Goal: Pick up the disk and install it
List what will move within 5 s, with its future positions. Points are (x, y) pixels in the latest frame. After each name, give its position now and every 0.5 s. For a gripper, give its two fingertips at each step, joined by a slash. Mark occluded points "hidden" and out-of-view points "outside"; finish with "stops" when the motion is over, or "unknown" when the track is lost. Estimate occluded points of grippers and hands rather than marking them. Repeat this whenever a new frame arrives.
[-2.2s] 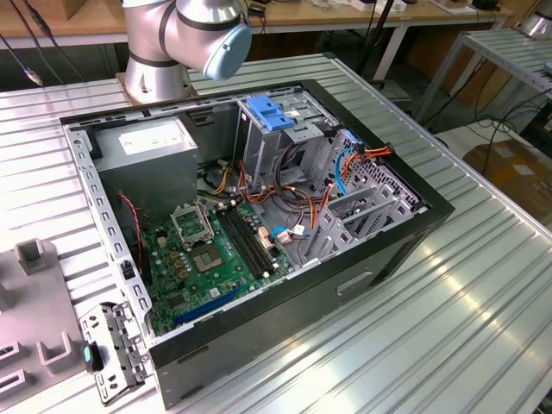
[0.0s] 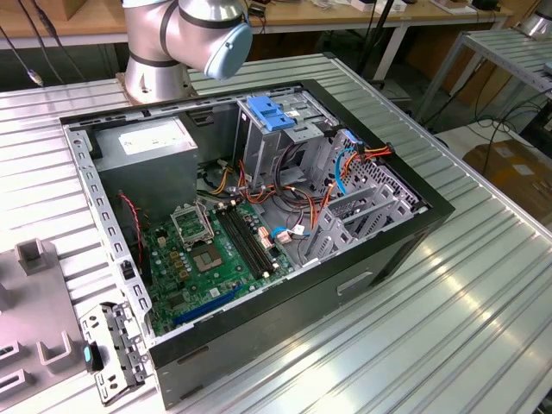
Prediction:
hard drive in blue caddy: hidden hidden hidden (1, 130) (4, 121) (7, 112) (10, 104) (13, 95) (17, 88) (20, 80) (24, 74)

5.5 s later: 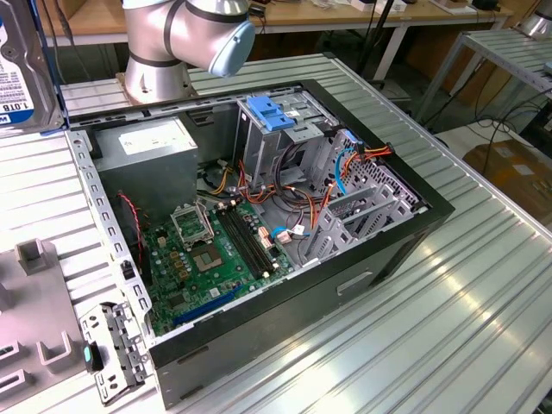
hard drive in blue caddy: (27, 72) (30, 72) (34, 72) (40, 72) (45, 72) (50, 72) (55, 71) (61, 69) (68, 68) (75, 67) (85, 66)
gripper: outside outside outside outside outside outside outside outside (8, 23)/(14, 39) (21, 23)/(27, 39) (34, 23)/(40, 39)

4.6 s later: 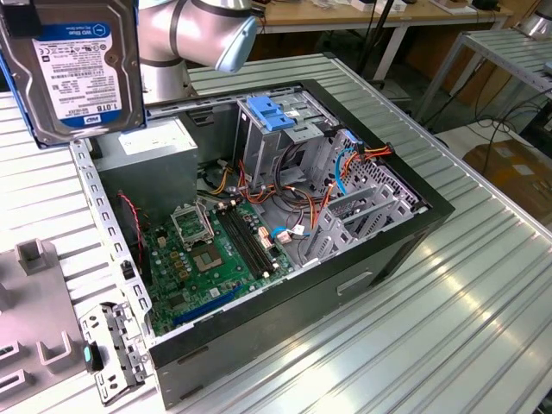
hard drive in blue caddy: (77, 66) (87, 66) (96, 65) (106, 65) (117, 64) (135, 63) (153, 62) (174, 60) (195, 59) (208, 58) (217, 57)
gripper: (24, 23)/(30, 39) (36, 23)/(43, 39) (52, 23)/(59, 38) (63, 24)/(70, 39) (78, 24)/(86, 39) (100, 23)/(109, 38) (120, 22)/(130, 37) (141, 22)/(152, 35) (165, 21)/(176, 34) (185, 20)/(196, 33) (188, 20)/(200, 32)

